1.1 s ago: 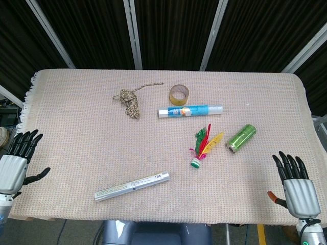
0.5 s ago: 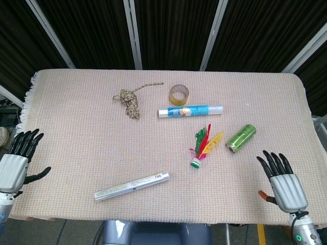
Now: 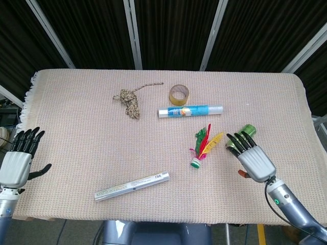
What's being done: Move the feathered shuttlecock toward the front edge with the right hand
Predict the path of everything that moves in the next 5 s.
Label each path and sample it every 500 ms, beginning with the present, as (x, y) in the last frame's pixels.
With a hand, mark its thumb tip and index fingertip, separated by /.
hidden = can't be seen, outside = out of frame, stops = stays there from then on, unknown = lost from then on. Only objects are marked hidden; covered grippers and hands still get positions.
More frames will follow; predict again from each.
feathered shuttlecock: (204, 146) (204, 146) (204, 146) (204, 146) (205, 147) (206, 149) (211, 154) (220, 165) (225, 179) (224, 187) (222, 194)
left hand: (51, 164)/(44, 131) (54, 161)/(47, 128) (51, 157)/(44, 125) (49, 156)/(41, 125) (49, 156)/(42, 125) (48, 155)/(41, 124) (49, 157)/(42, 125) (51, 159)/(45, 127) (53, 160)/(47, 128) stops
right hand: (239, 171)/(227, 134) (225, 165)/(206, 135) (205, 148)/(189, 127) (197, 139)/(186, 120) (202, 138)/(194, 122) (206, 138)/(200, 127) (213, 145)/(207, 133) (223, 157)/(220, 143) (228, 170)/(225, 156) (233, 179)/(228, 164) (243, 190)/(232, 171)

